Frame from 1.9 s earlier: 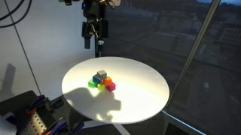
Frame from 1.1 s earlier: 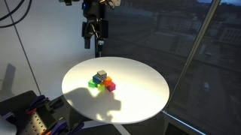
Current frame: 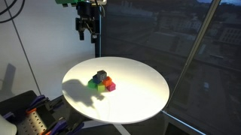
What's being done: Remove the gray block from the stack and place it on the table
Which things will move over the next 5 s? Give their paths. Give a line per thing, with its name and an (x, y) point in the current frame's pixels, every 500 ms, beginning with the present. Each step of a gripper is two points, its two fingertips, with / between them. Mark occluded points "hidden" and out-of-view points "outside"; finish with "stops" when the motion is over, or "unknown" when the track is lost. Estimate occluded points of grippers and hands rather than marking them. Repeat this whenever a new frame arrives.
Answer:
gray block: (102, 75) (102, 75) (102, 75) (102, 75) (102, 75) (102, 75) (102, 75) (102, 75) (102, 75) (102, 75) (105, 71)
gripper: (93, 43)/(82, 41) (93, 48)/(83, 45) (94, 52)/(85, 49) (99, 52)/(90, 49) (104, 57)/(96, 54) (105, 65)/(98, 62) (105, 68)/(98, 65) (104, 71)/(97, 68) (104, 74)/(98, 71) (103, 74)/(100, 73) (106, 70)/(102, 68)

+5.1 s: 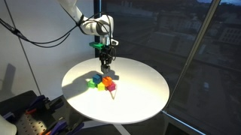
gray block: (105, 69) (107, 63) (109, 59) (112, 61) (114, 67) (114, 74) (114, 79) (114, 80) (114, 81) (116, 83) (116, 88)
gripper: (107, 68)/(103, 66) (108, 62)/(104, 60) (110, 58)/(106, 56) (113, 60)/(109, 58) (114, 65)/(111, 63) (115, 73)/(111, 71) (114, 79)/(111, 76) (114, 79)/(111, 76) (115, 79)/(111, 76) (117, 81)/(113, 78) (116, 88)/(113, 84)

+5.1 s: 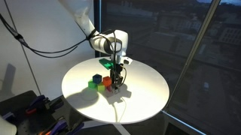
gray block: (116, 90) (116, 92) (115, 93) (112, 96) stops
gripper: (116, 89)/(113, 85) (116, 91)/(113, 87) (116, 92)/(113, 89) (118, 93)/(113, 87) (118, 93)/(113, 87) (119, 89)/(113, 83) (117, 82)/(111, 77) (112, 76)/(105, 71) (107, 71)/(99, 67) (105, 67)/(97, 64) (105, 63)/(96, 60)

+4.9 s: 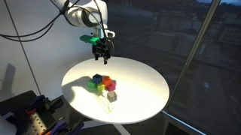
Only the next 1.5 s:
gripper: (105, 64)/(97, 60) (102, 62)/(93, 58) (98, 62)/(89, 58) (96, 63)/(87, 58)

